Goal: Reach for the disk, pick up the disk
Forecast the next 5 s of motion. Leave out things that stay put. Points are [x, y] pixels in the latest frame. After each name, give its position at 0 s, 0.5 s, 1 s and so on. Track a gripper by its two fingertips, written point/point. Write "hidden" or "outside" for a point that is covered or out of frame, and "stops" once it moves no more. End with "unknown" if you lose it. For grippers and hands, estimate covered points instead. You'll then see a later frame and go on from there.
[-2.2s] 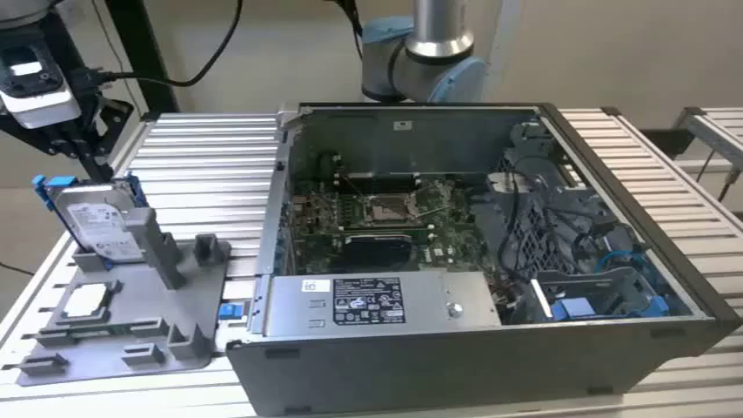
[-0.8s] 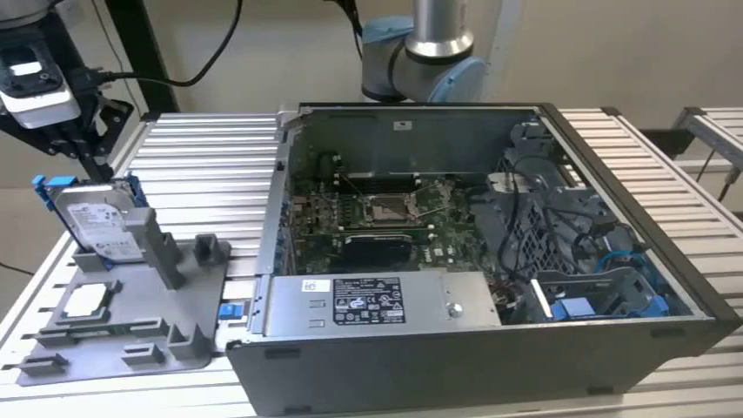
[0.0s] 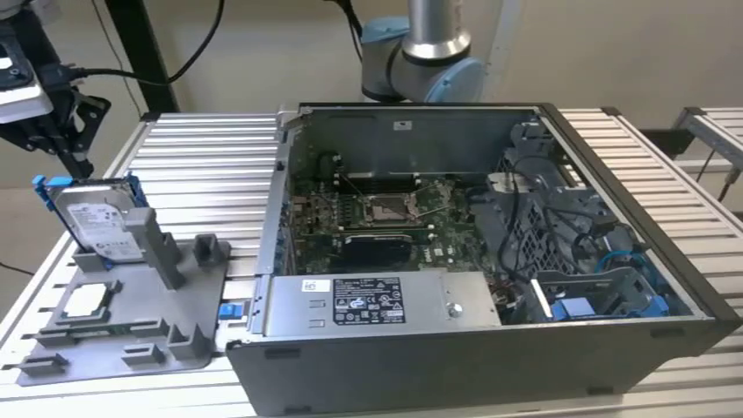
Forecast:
black robot gripper: [79, 178]/[87, 175] [70, 176]/[78, 174] [60, 174]/[68, 172] [51, 173]/[59, 171] [45, 172]/[53, 170] stops

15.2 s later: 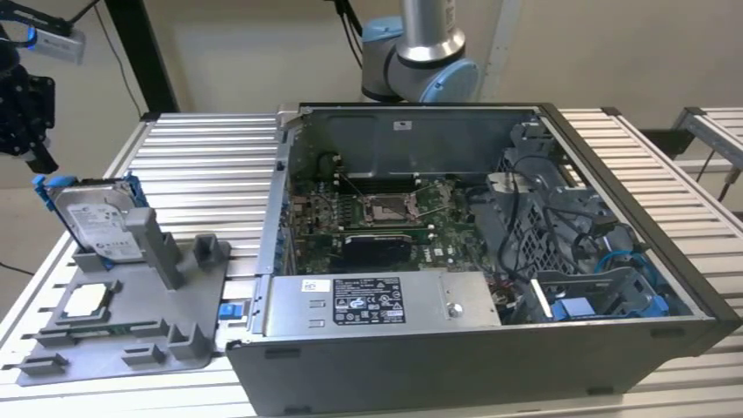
black robot gripper: [45, 173]/[51, 170] [45, 173]/[51, 169] [46, 173]/[51, 168] [46, 173]/[51, 168] [46, 174]/[52, 167] [44, 176]/[55, 165] [44, 178]/[58, 163] [45, 180]/[62, 161] [45, 182]/[65, 158] [45, 184]/[69, 156] [46, 187]/[72, 157]

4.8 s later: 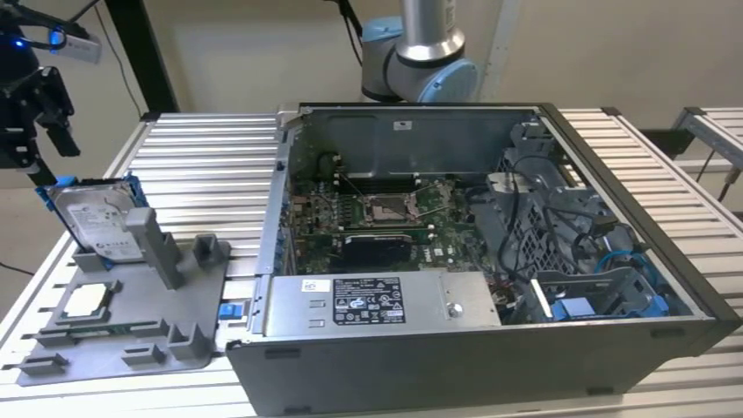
black robot gripper: [45, 185]/[71, 154] [48, 191]/[73, 161] [51, 197]/[75, 167] [55, 203]/[78, 173] [58, 209]/[80, 180] [62, 216]/[83, 186] [66, 221]/[85, 193] [69, 226]/[88, 198] [72, 231]/[91, 203] stops

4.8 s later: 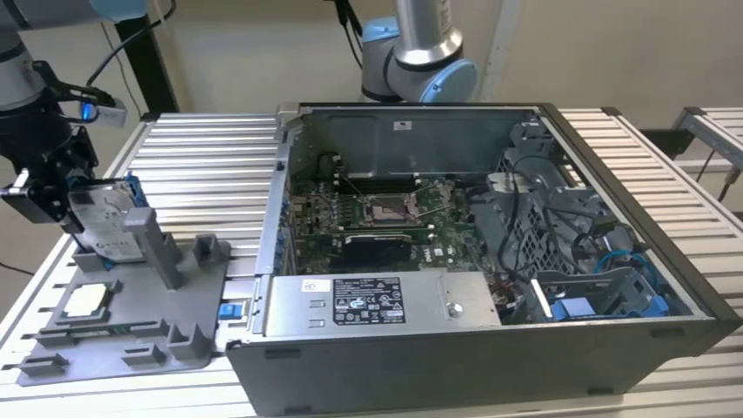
black robot gripper: [73, 232]/[92, 204] [75, 233]/[92, 207] [77, 233]/[92, 209] [79, 233]/[92, 212] [81, 232]/[91, 215] [85, 230]/[89, 221] stops

